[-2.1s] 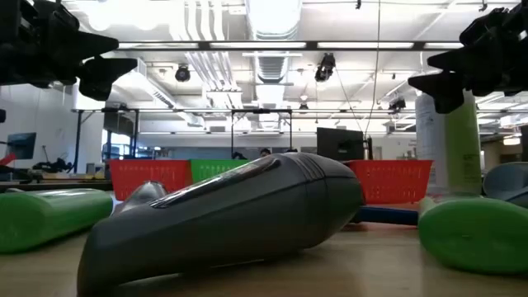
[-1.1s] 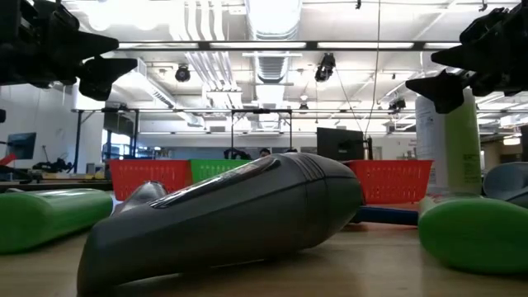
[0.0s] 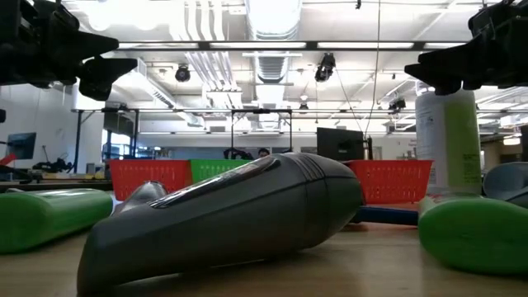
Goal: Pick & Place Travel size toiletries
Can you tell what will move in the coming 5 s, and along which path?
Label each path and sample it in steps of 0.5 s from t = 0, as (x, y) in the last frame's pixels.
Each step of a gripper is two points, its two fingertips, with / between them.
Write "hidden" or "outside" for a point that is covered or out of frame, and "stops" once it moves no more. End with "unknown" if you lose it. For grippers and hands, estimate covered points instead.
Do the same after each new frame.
robot's left gripper: (134, 67)/(116, 50) (134, 67)/(116, 50) (134, 67)/(116, 50) (134, 67)/(116, 50) (134, 67)/(116, 50) (134, 67)/(116, 51) (123, 10)/outside (124, 13)/outside (132, 38)/(113, 7) (133, 44)/(114, 12) (133, 46)/(115, 15)
robot's right gripper: (417, 61)/(404, 71) (416, 62)/(405, 70) (416, 62)/(405, 70) (418, 61)/(404, 71) (419, 60)/(403, 72) (418, 59)/(402, 71) (420, 10)/(406, 50) outside/(399, 35) (489, 75)/(482, 103) outside outside/(524, 203)

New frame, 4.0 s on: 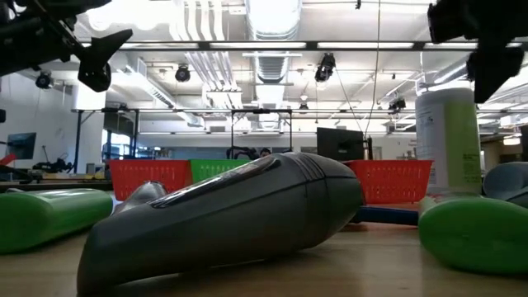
gray-blue toiletry bottle: (513, 185) (513, 184) (512, 184) (512, 183) (476, 134) (385, 106) (380, 143) (375, 180) hidden hidden hidden
robot's left gripper: (132, 38)/(113, 7) (133, 44)/(114, 12) (133, 46)/(115, 15) (133, 46)/(115, 14) (133, 44)/(115, 12) (134, 45)/(118, 15) (134, 46)/(118, 15) (134, 46)/(118, 15) (134, 48)/(119, 13) (136, 50)/(125, 15) (125, 103)/(134, 76)
robot's right gripper: (489, 75)/(482, 103) outside outside/(524, 203) outside/(522, 217) (503, 153)/(490, 157) (366, 113)/(384, 122) (355, 162)/(377, 169) (347, 166)/(376, 174) (330, 131)/(363, 147) (327, 109)/(350, 127) (342, 111)/(365, 126)

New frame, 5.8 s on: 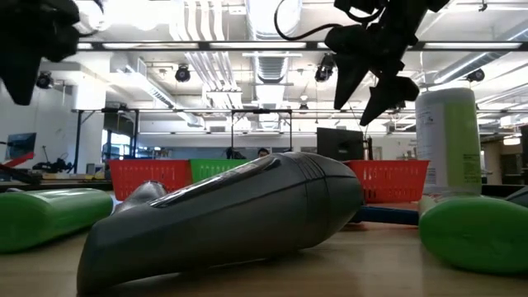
small slim toiletry tube: hidden hidden hidden hidden (50, 162) (146, 104) hidden hidden hidden hidden hidden
robot's left gripper: outside/(22, 102) outside outside outside (49, 158)/(56, 157) (153, 104)/(157, 102) (161, 146)/(164, 144) (161, 154)/(165, 152) (161, 160)/(174, 154) (145, 108)/(162, 96) (16, 107)/(52, 91)
robot's right gripper: (337, 110)/(361, 125) (338, 111)/(359, 125) (341, 113)/(359, 125) (344, 116)/(359, 126) (344, 106)/(356, 115) (342, 99)/(358, 111) (339, 99)/(359, 112) stops

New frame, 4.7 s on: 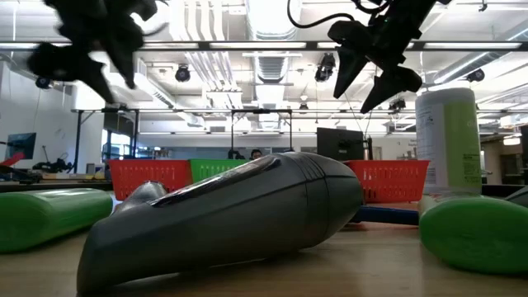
pale blue toiletry pack: hidden hidden hidden hidden hidden hidden (132, 116) (166, 153) hidden hidden hidden
robot's left gripper: (109, 99)/(130, 85) outside/(31, 114) outside outside outside (39, 149)/(45, 148) (160, 118)/(163, 117) (174, 146)/(177, 145) (166, 165)/(170, 163) (163, 167)/(178, 160) (150, 112)/(172, 97)

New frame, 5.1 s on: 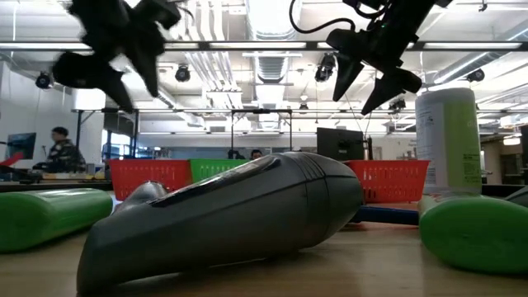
dark gray toiletry bottle: hidden hidden hidden hidden hidden hidden hidden (470, 132) (409, 133) (384, 147) (383, 185)
robot's left gripper: (130, 109)/(153, 94) (89, 106)/(123, 82) (82, 132)/(113, 111) (103, 128)/(136, 106) (125, 128)/(147, 110) (130, 118)/(141, 105) (130, 113)/(141, 100) (133, 113)/(144, 100) (137, 113)/(148, 101) (140, 115)/(152, 104) (142, 116)/(153, 106)
robot's right gripper: (335, 101)/(362, 114) (335, 101)/(362, 115) (338, 97)/(364, 117) outside/(517, 100) outside outside outside (458, 114)/(482, 125) (370, 126)/(392, 133) (365, 156)/(393, 162) (356, 146)/(393, 155)

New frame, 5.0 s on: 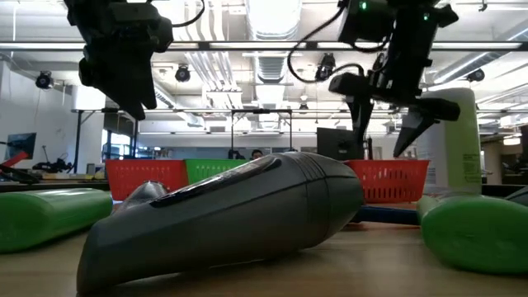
green shampoo bottle: (46, 219) (46, 219) (46, 219) (46, 219) (44, 218) (40, 214) (100, 194) (159, 174) (219, 154) hidden hidden
robot's left gripper: (142, 116)/(153, 106) (129, 120)/(140, 106) (82, 123)/(109, 102) (39, 162)/(90, 140) (29, 220)/(95, 205) (46, 222)/(92, 214) (135, 123)/(163, 108) (212, 122)/(229, 115) (220, 154)/(237, 149) (219, 133)/(246, 120) (190, 64)/(181, 29)
robot's right gripper: (356, 146)/(393, 155) (372, 113)/(412, 125) (396, 124)/(433, 133) (397, 125)/(426, 132) (399, 126)/(424, 132) (399, 127)/(423, 132) (398, 126)/(423, 132) (390, 89)/(422, 106) (388, 94)/(422, 109) stops

